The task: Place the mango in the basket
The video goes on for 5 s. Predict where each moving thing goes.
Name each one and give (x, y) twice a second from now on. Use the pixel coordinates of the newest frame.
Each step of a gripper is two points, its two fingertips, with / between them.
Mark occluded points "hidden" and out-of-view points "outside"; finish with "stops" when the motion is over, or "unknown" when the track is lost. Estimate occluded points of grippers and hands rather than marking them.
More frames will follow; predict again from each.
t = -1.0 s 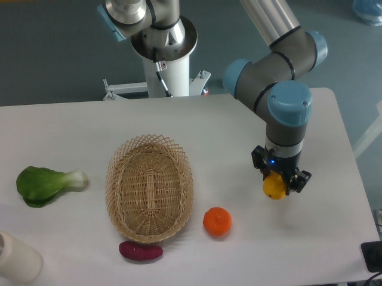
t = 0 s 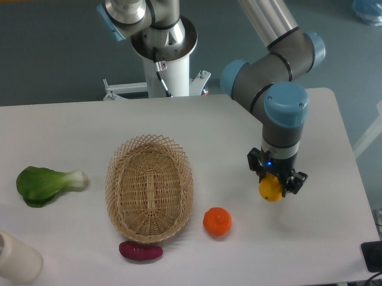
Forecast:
yellow mango: (273, 185) (239, 191) (203, 194) (175, 192) (155, 190) (147, 193) stops
gripper: (283, 192)/(267, 183) (249, 202)/(234, 193) (206, 207)/(191, 197) (168, 201)/(154, 189) (151, 193)/(139, 181) (154, 196)/(132, 175) (185, 194)/(155, 180) (236, 190)/(205, 175) (269, 182)/(241, 162) (278, 178)/(252, 157) (277, 176)/(251, 155)

